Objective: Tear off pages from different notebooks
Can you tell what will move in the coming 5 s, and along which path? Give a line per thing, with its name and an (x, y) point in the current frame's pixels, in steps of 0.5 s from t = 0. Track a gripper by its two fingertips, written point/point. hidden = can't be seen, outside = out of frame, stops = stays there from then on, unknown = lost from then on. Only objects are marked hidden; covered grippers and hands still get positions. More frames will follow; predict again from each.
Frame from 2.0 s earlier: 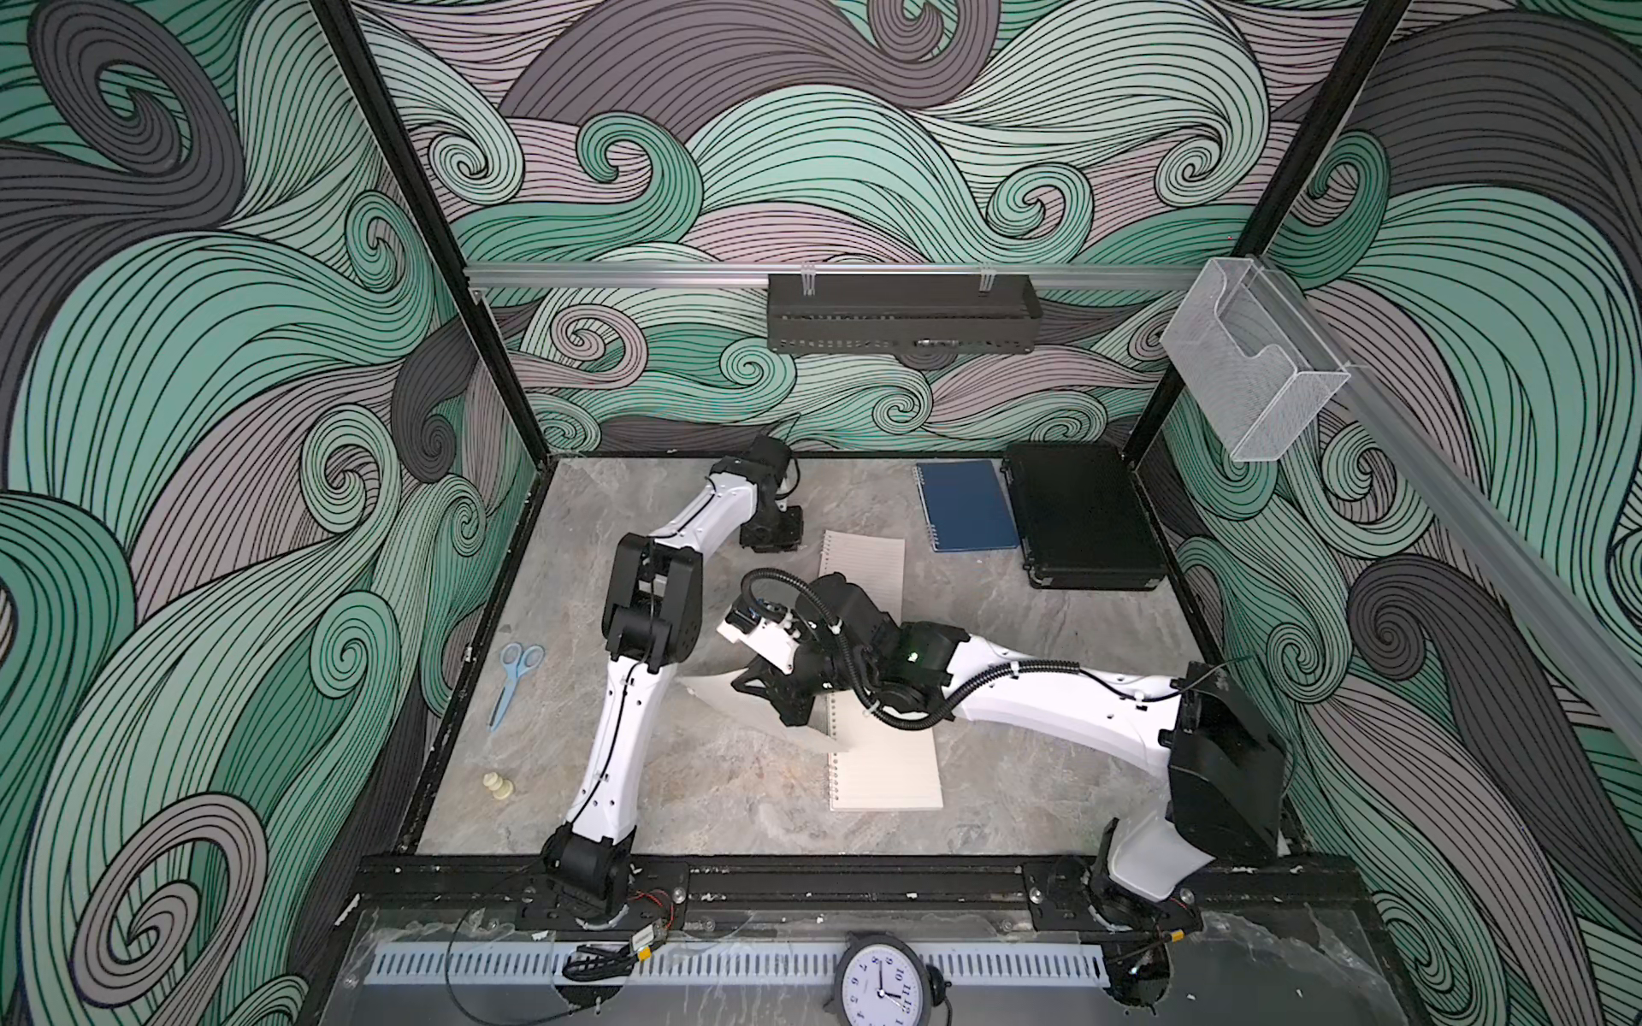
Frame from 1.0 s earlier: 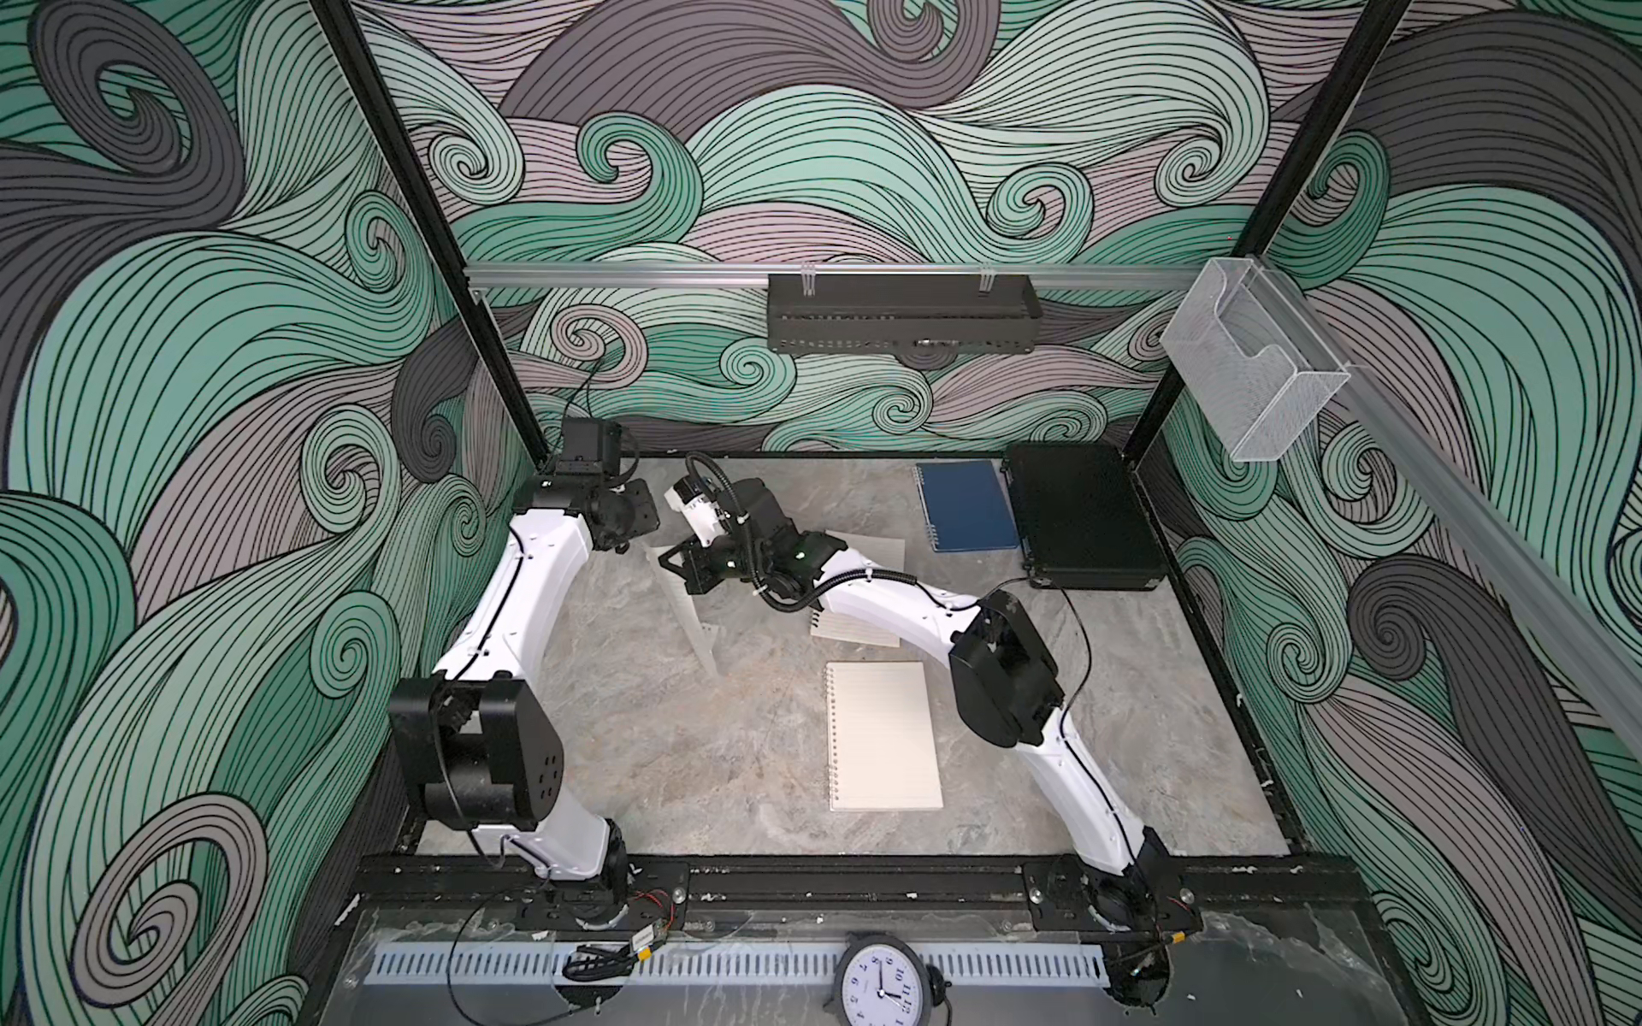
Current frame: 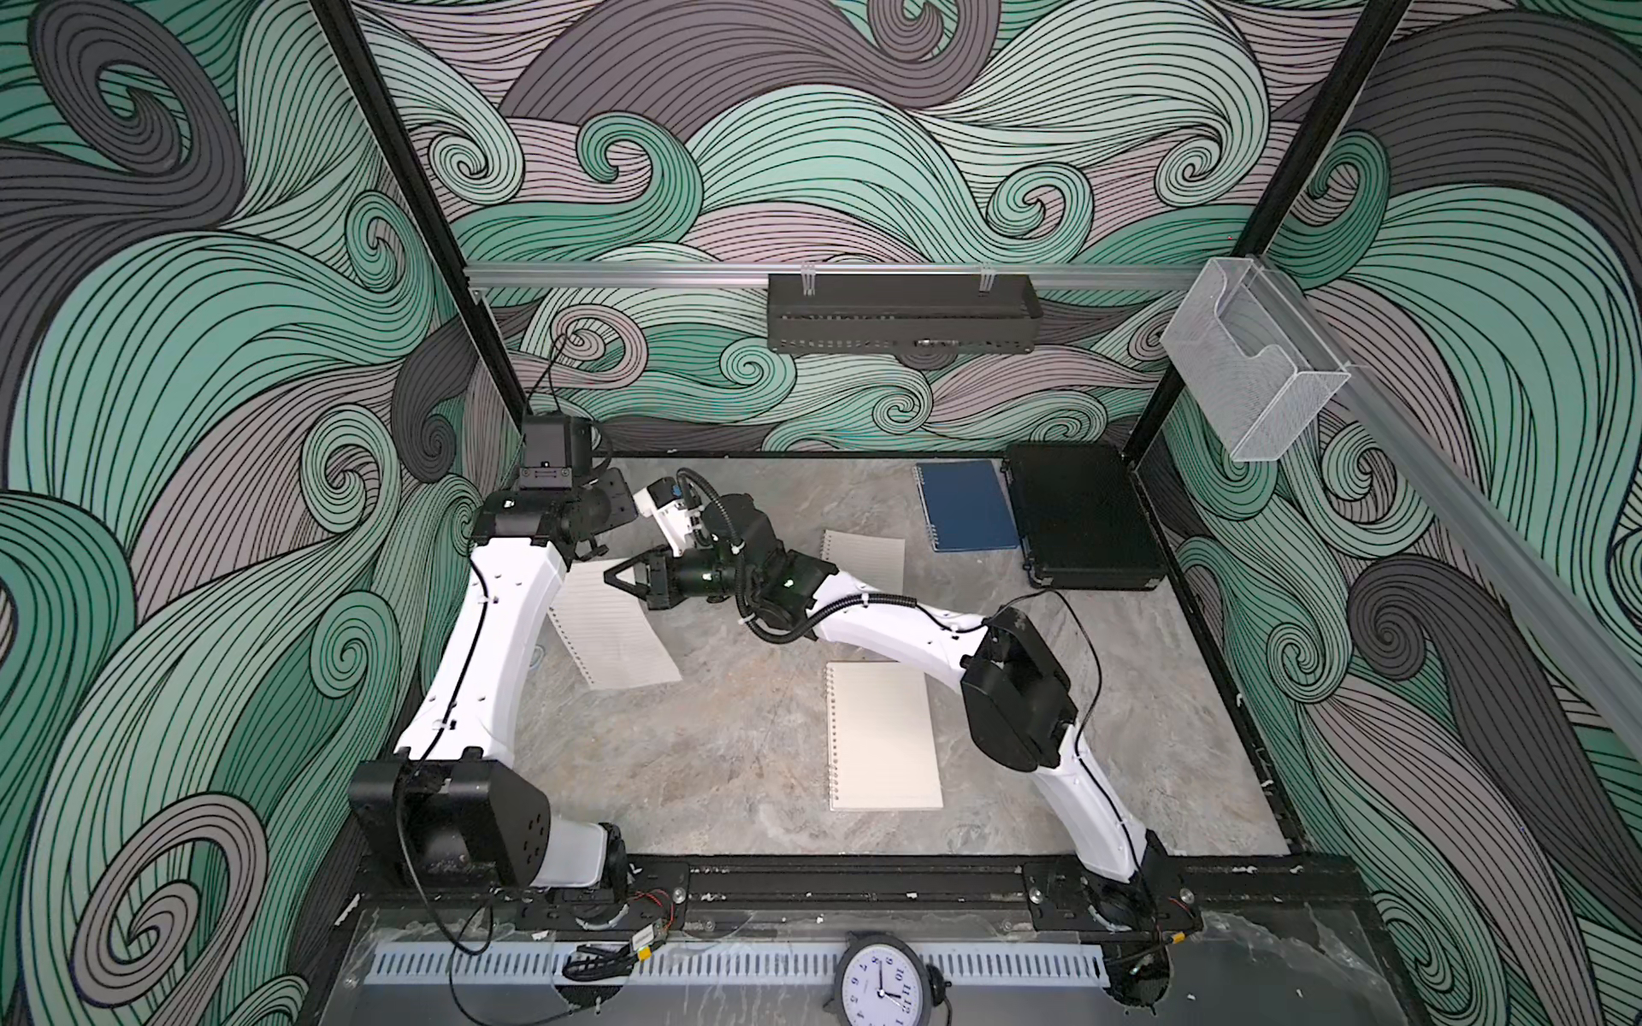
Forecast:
loose lined paper sheet: (611, 623) (623, 615) (633, 612) (642, 611) (644, 610) (633, 598) (609, 589) (589, 587) stops
robot's left gripper: (589, 508)/(620, 496) (592, 515)/(623, 504) (628, 581)/(656, 570) (644, 607)/(672, 595) (655, 620)/(681, 609) (643, 594)/(668, 586) (611, 585)/(635, 578) (586, 586)/(609, 577) (593, 579)/(616, 569) (598, 561)/(623, 549) (654, 555)/(678, 544)
robot's right gripper: (609, 576)/(609, 576) (637, 553)/(638, 552) (662, 552)/(673, 552) (684, 514)/(713, 510) (739, 479)/(768, 469) (831, 480)/(860, 473) (888, 498)/(919, 494) (893, 498)/(924, 498) (894, 500)/(925, 500) (900, 528)/(934, 529) (895, 564)/(934, 565)

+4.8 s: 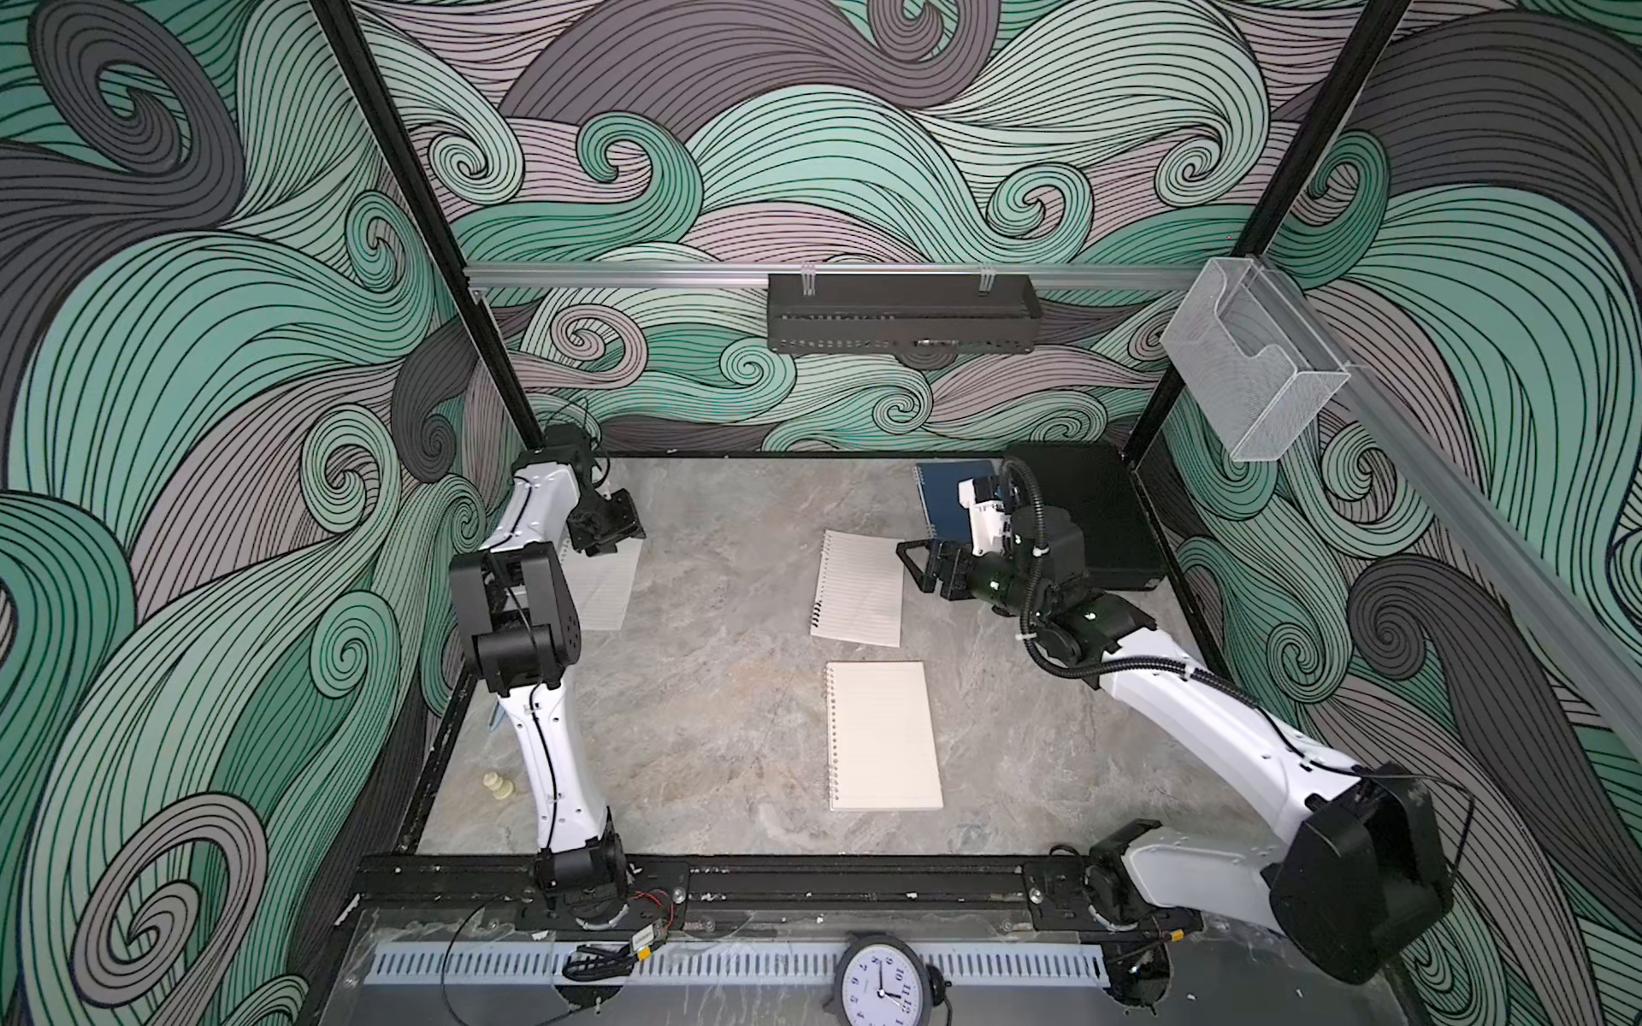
robot's left gripper: (617, 548)/(643, 536) (703, 578)/(727, 566) (716, 592)/(738, 579) (733, 606)/(756, 593) (737, 602)/(758, 590) (736, 554)/(758, 545) (746, 555)/(767, 546) (751, 559)/(771, 549) (754, 545)/(773, 534) stops
robot's right gripper: (899, 547)/(937, 546) (886, 583)/(925, 585) (881, 592)/(919, 597) (887, 600)/(925, 608) (884, 601)/(919, 611) (884, 594)/(919, 603) stops

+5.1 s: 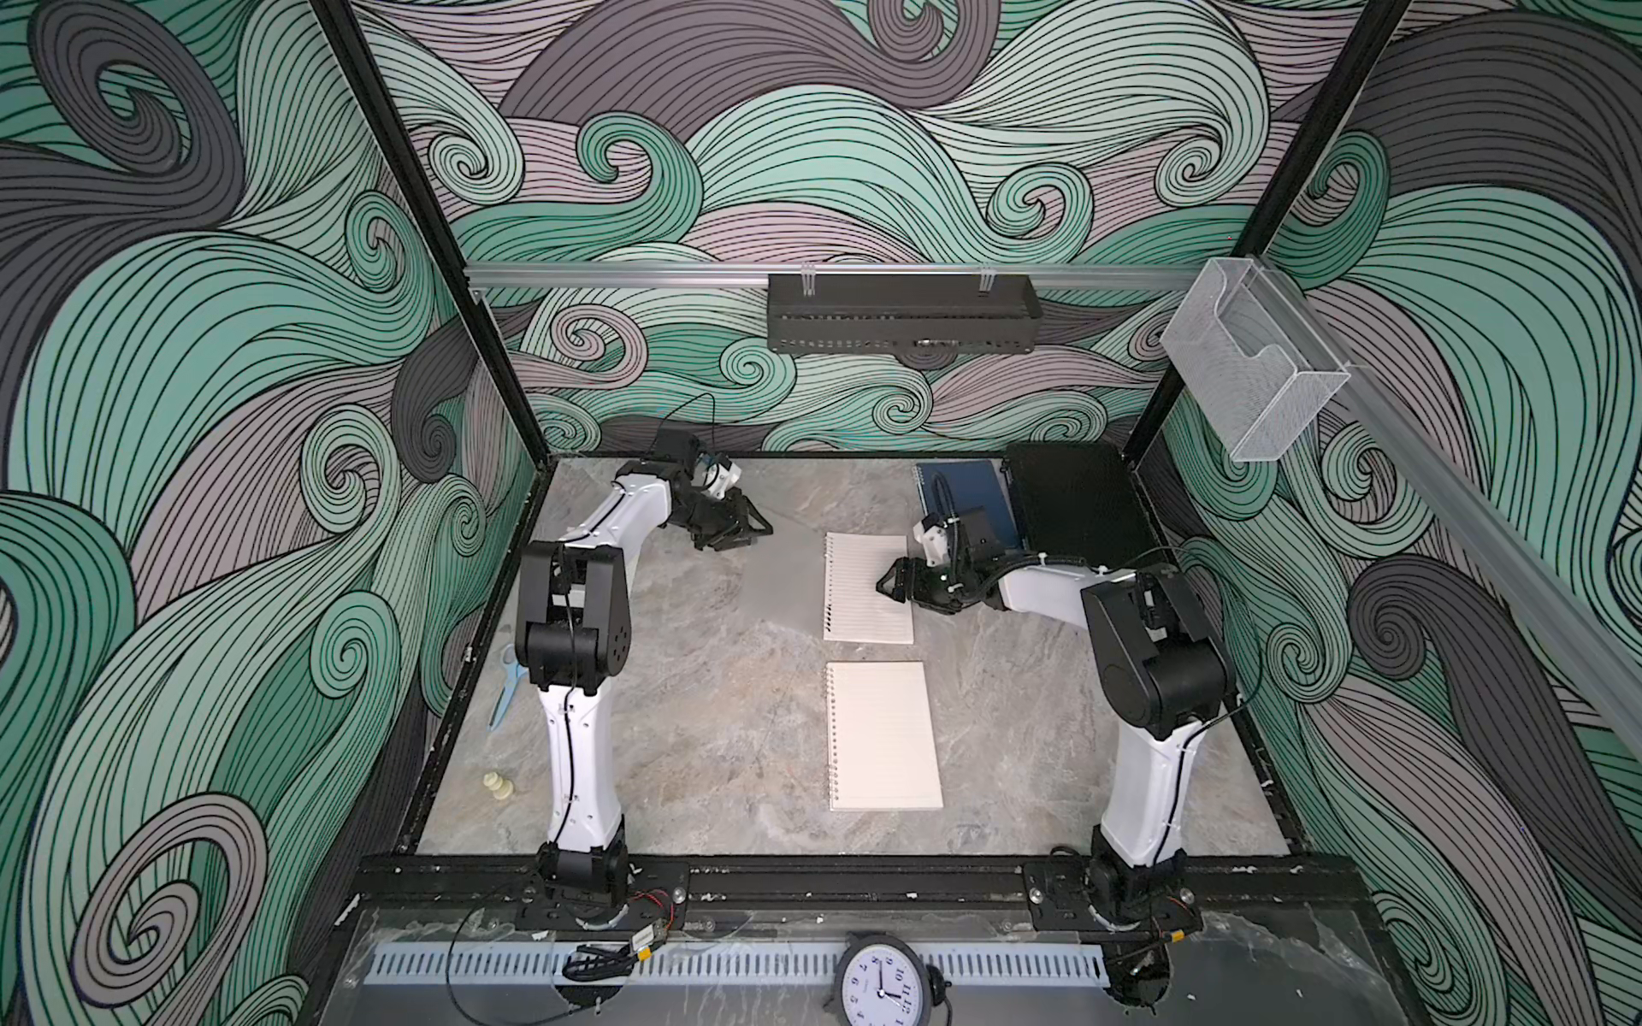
robot's left gripper: (759, 539)/(773, 531) (762, 574)/(765, 572) (754, 578)/(754, 578) (755, 571)/(756, 571) (766, 571)/(775, 568) (802, 569)/(822, 561) (844, 565)/(863, 559) (814, 571)/(837, 567) (799, 578)/(819, 576) stops
robot's right gripper: (878, 588)/(909, 597) (879, 593)/(910, 599) (879, 616)/(916, 609) (883, 617)/(921, 608) (876, 620)/(913, 612) (863, 614)/(899, 609) (895, 613)/(930, 616) (907, 608)/(941, 614) (899, 610)/(931, 616) (889, 606)/(921, 611) (874, 604)/(903, 609)

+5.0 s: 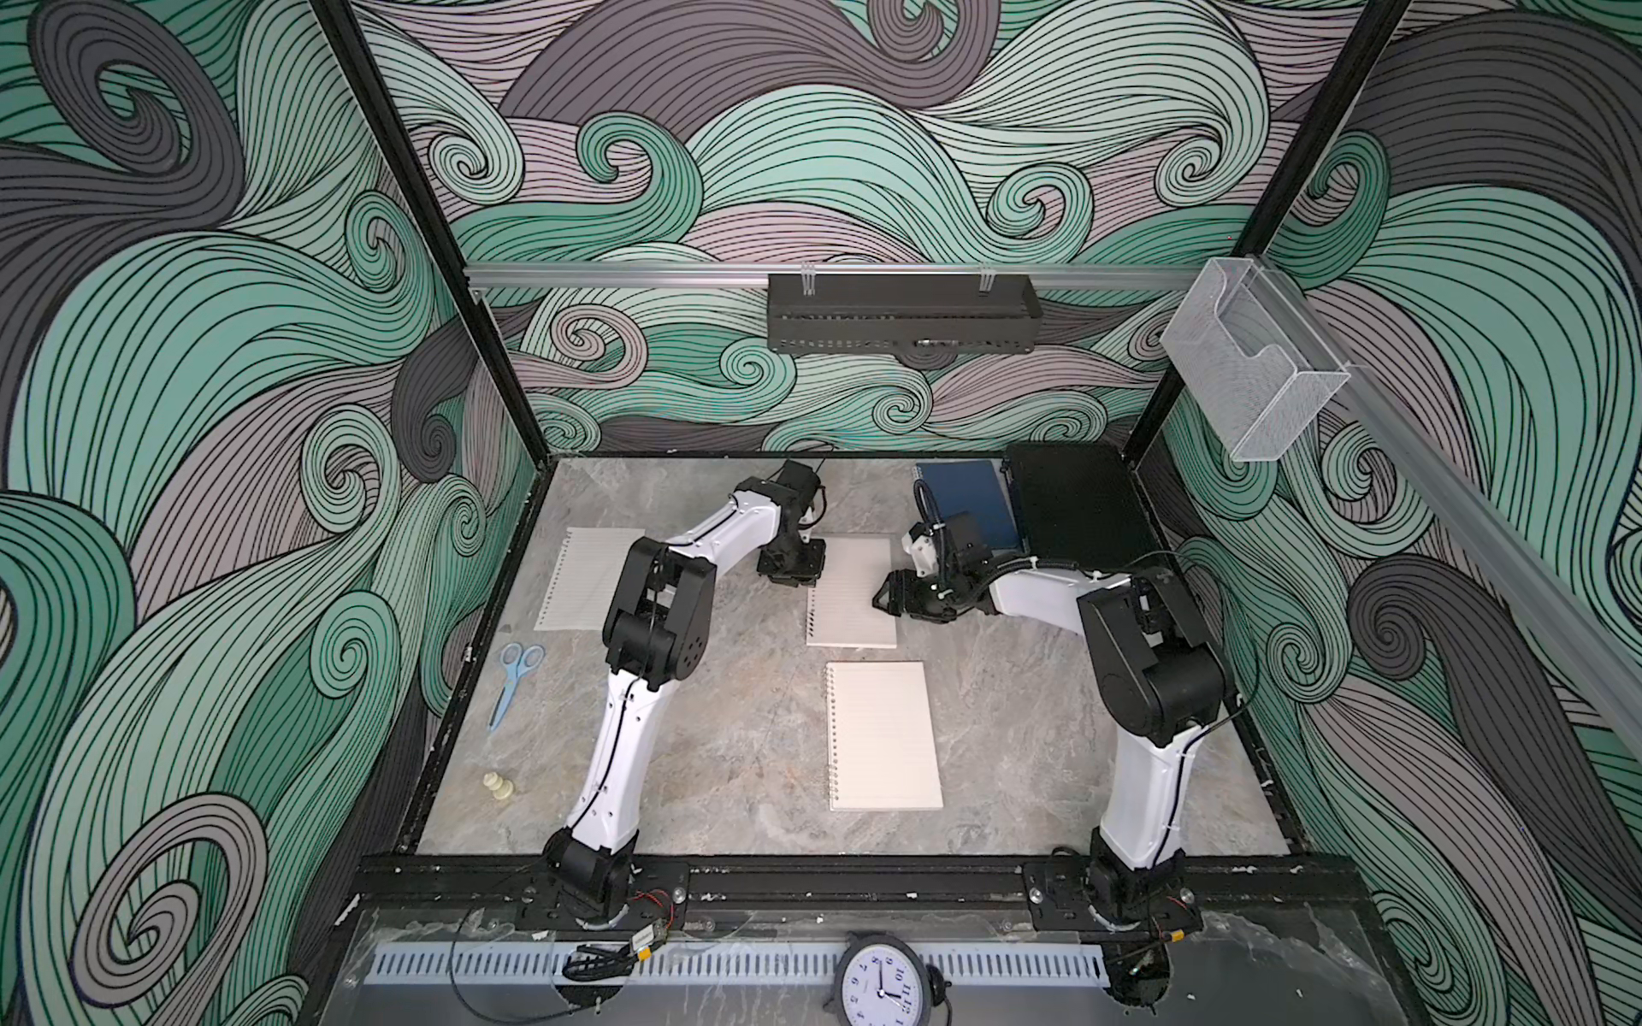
small white spiral notebook: (852, 593) (844, 593) (844, 593) (837, 591) (828, 590) (824, 590) (824, 590) (822, 588) (801, 577) stops
robot's left gripper: (800, 586)/(814, 587) (796, 571)/(818, 573) (794, 548)/(817, 549) (791, 545)/(815, 546) (759, 543)/(795, 545) (753, 595)/(788, 597) (770, 597)/(795, 597) (775, 587)/(791, 586) (757, 574)/(776, 573) (736, 543)/(773, 543) (803, 581)/(841, 589)
robot's right gripper: (874, 604)/(903, 609) (865, 605)/(893, 610) (865, 606)/(893, 610) (864, 605)/(891, 611) (845, 607)/(871, 613) (847, 606)/(874, 613) (849, 604)/(875, 610) (847, 602)/(872, 609) (829, 587)/(850, 596) (840, 578)/(863, 588) (893, 584)/(917, 595)

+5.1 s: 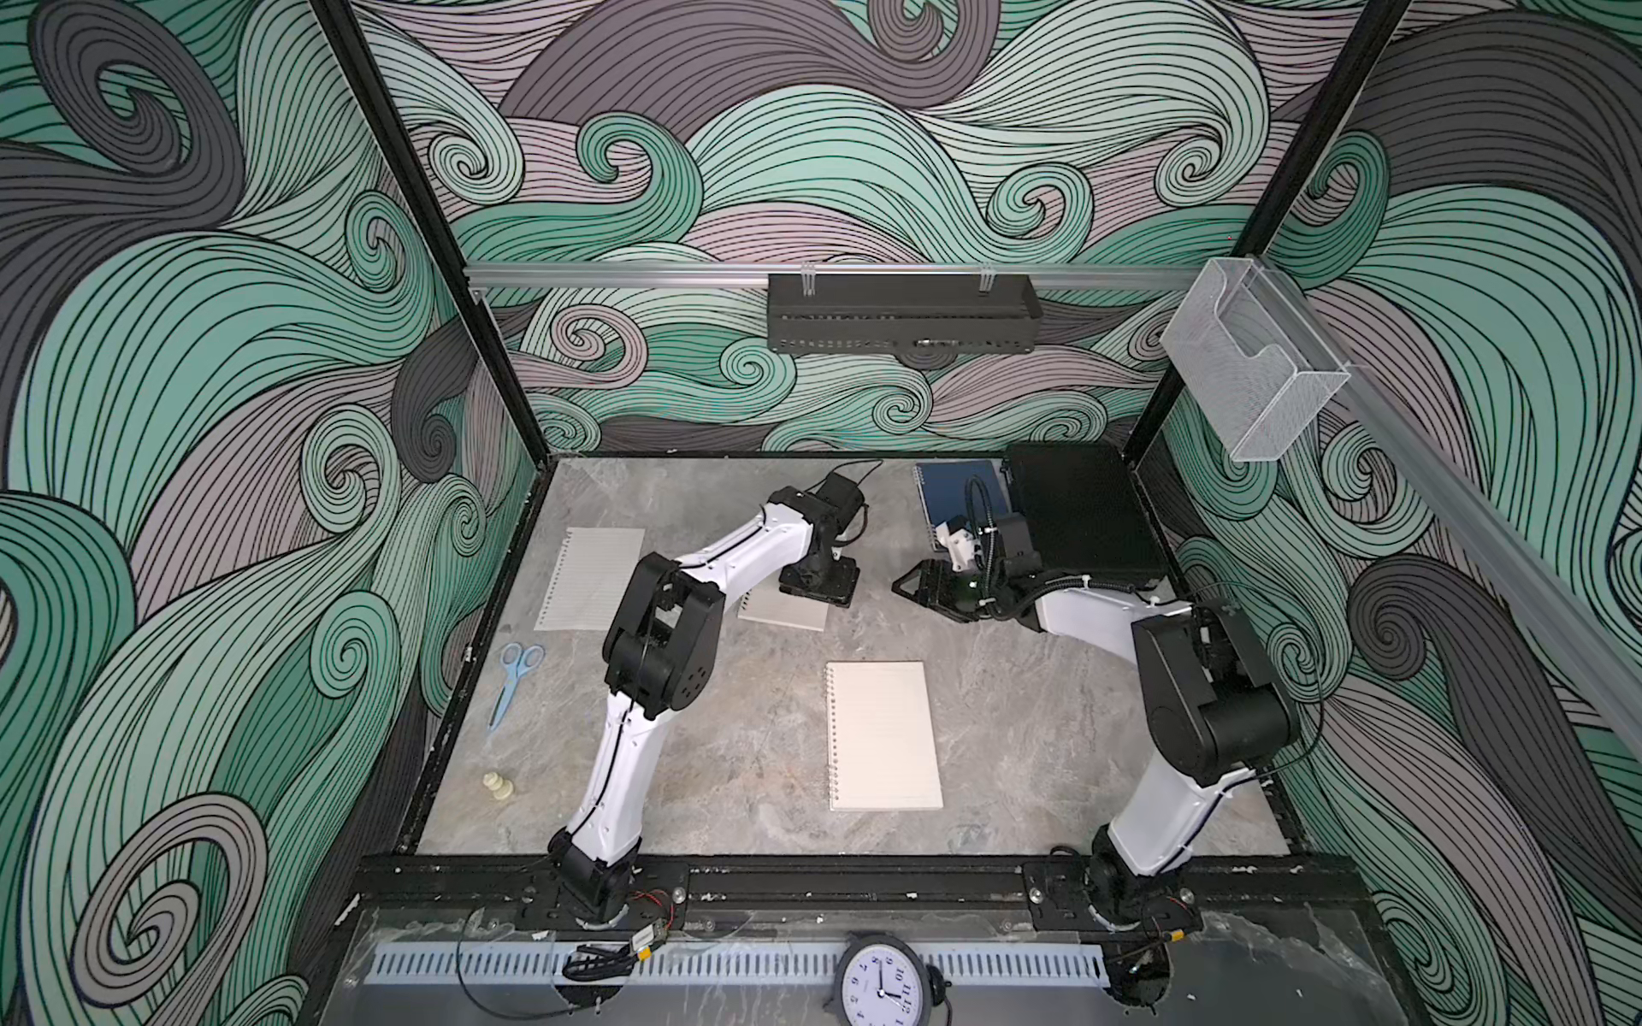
small white spiral notebook: (790, 575) (788, 575) (780, 572) (752, 540) (727, 520) (718, 512) stops
robot's left gripper: (805, 592)/(842, 600) (791, 610)/(824, 621) (792, 600)/(824, 611) (764, 566)/(795, 569) (739, 543)/(769, 544) (729, 534)/(758, 533) (728, 526)/(760, 524) (746, 581)/(781, 575) (795, 696)/(831, 694) (826, 711)/(849, 708) (830, 688)/(849, 685)
robot's right gripper: (894, 587)/(919, 598) (894, 586)/(919, 597) (894, 586)/(919, 597) (897, 584)/(922, 596) (897, 584)/(922, 596) (897, 584)/(922, 596) (899, 582)/(924, 594) (925, 642)/(954, 652) (926, 728)/(959, 734) (922, 726)/(943, 730) (912, 682)/(926, 685)

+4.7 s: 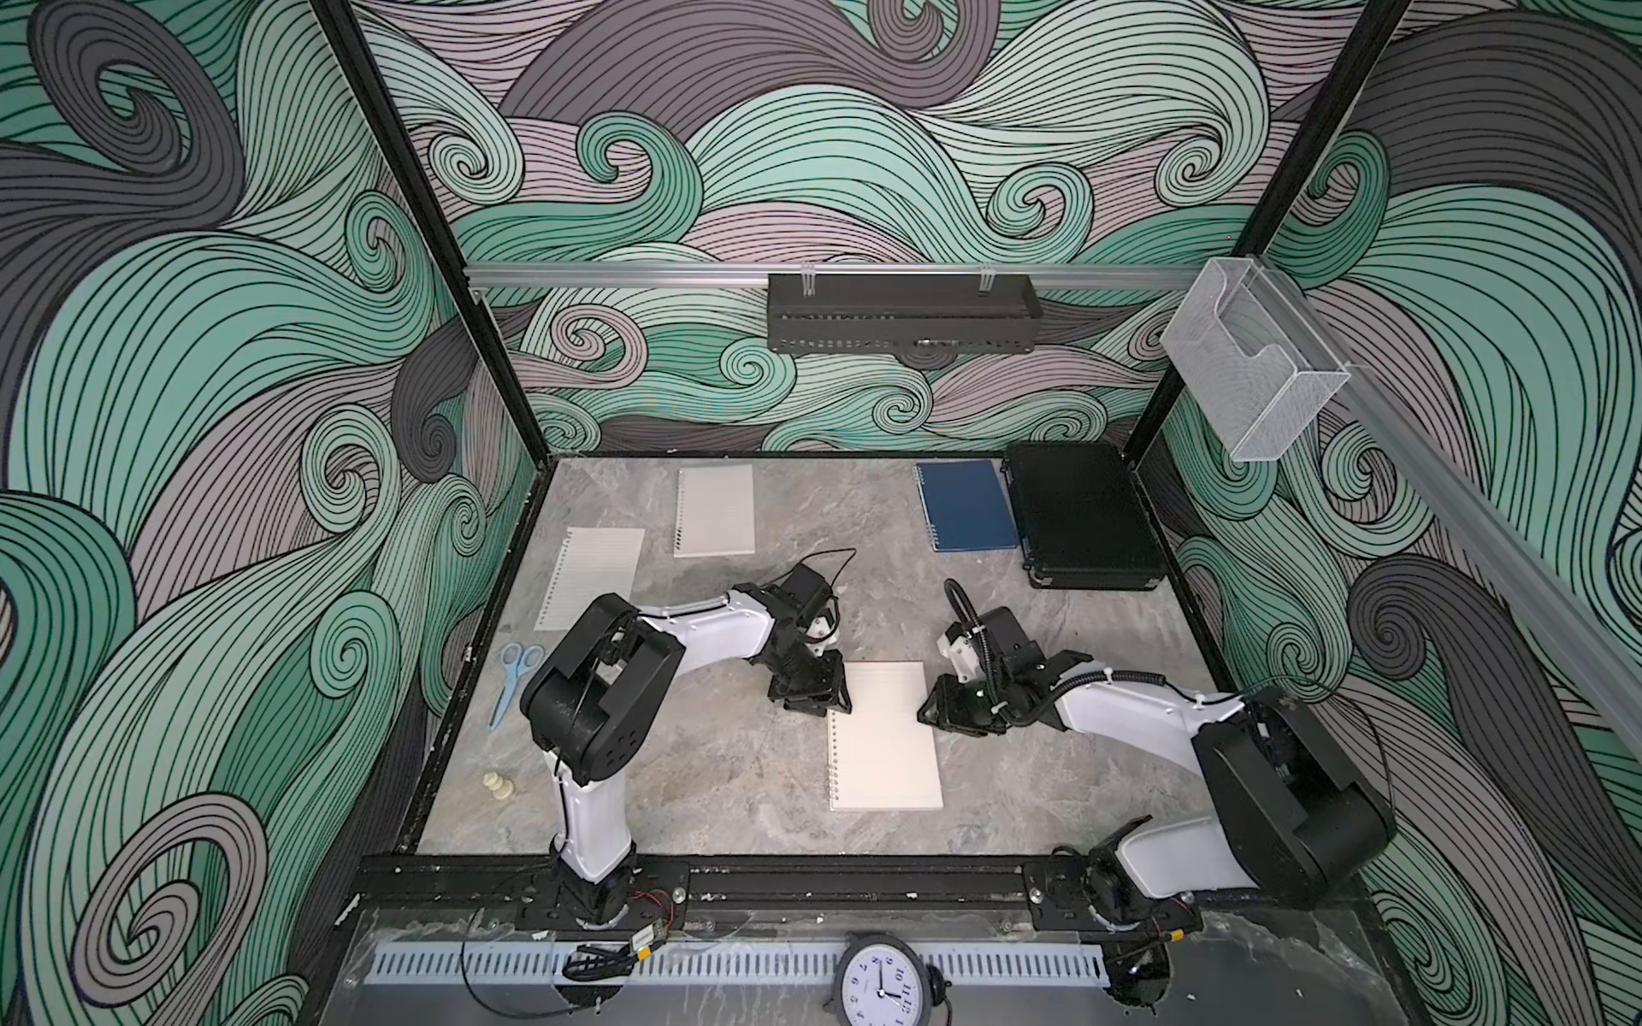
cream spiral notebook: (883, 734) (876, 685) (870, 636) (877, 639) (883, 641) (885, 641) (885, 641) (890, 642) stops
robot's left gripper: (826, 713)/(848, 711) (828, 653)/(846, 649) (818, 614)/(844, 608) (831, 630)/(858, 625) (836, 631)/(862, 627) (837, 632)/(863, 627) (837, 632)/(863, 627) (837, 632)/(864, 627) (849, 635)/(874, 630) (788, 629)/(816, 622) (740, 623)/(769, 615)
robot's right gripper: (919, 719)/(934, 722) (908, 651)/(922, 654) (897, 607)/(917, 613) (903, 619)/(923, 625) (908, 617)/(929, 624) (914, 627)/(936, 633) (911, 629)/(932, 635) (908, 622)/(929, 628) (892, 615)/(912, 620) (848, 614)/(872, 615) (793, 622)/(816, 620)

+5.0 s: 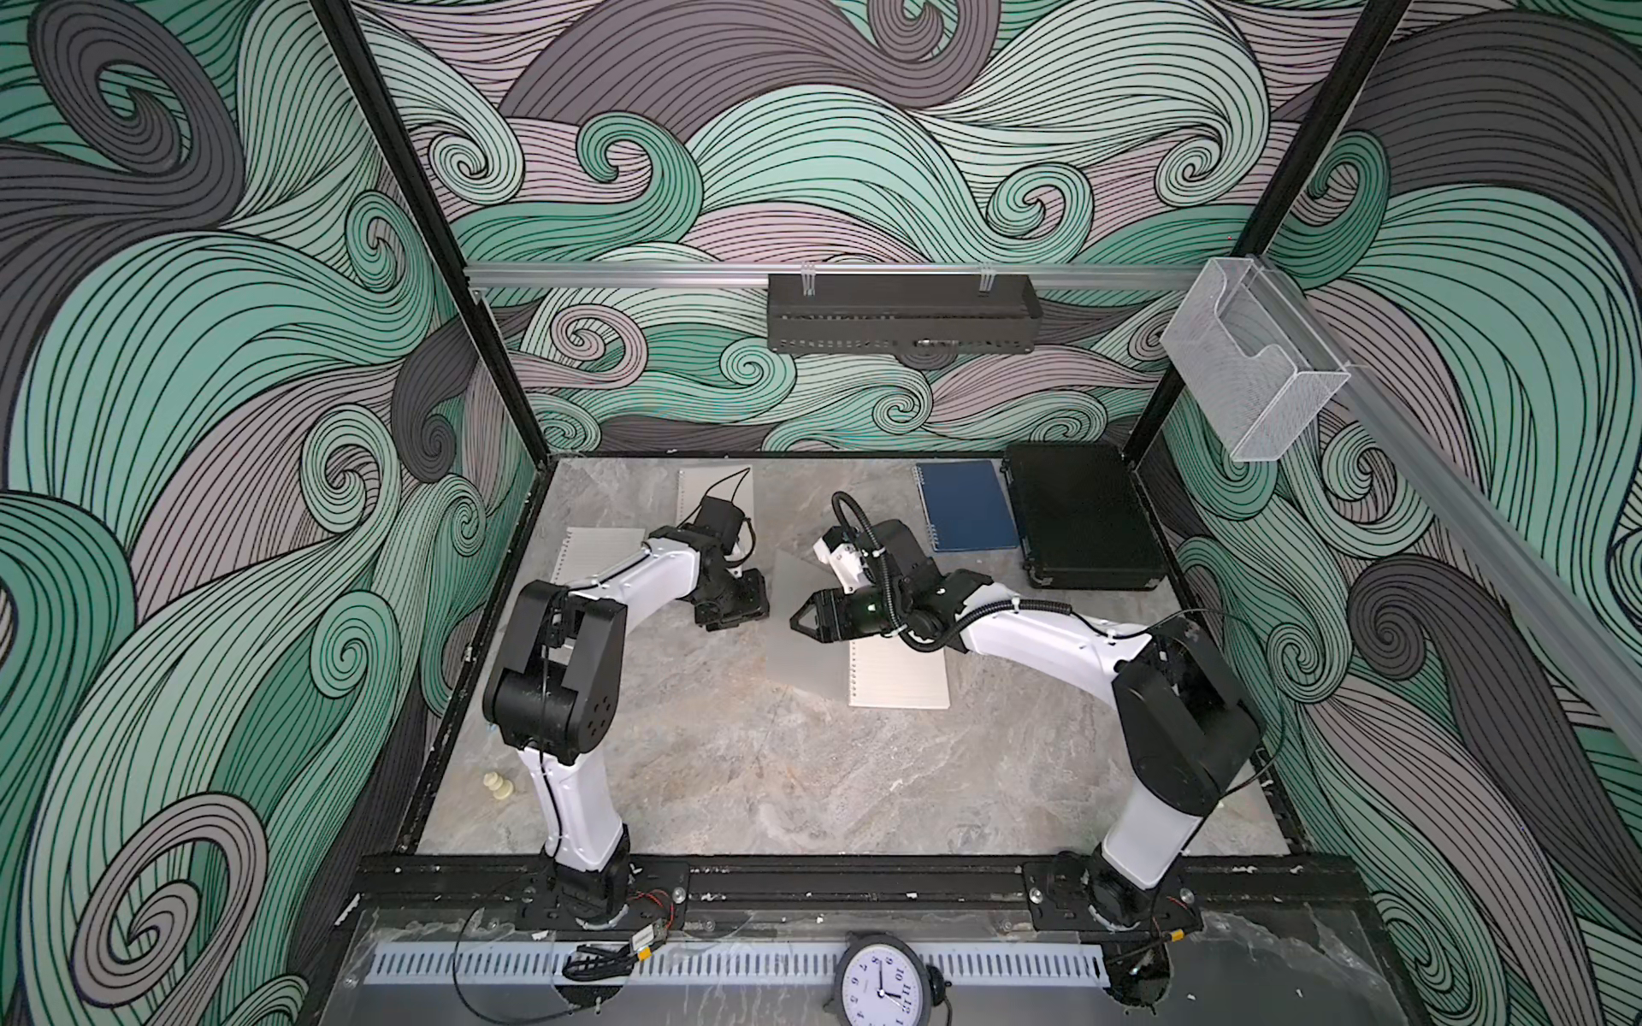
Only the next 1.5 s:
robot's right gripper: (793, 622)/(816, 620) (793, 624)/(817, 621) (796, 621)/(820, 617) (850, 614)/(874, 614)

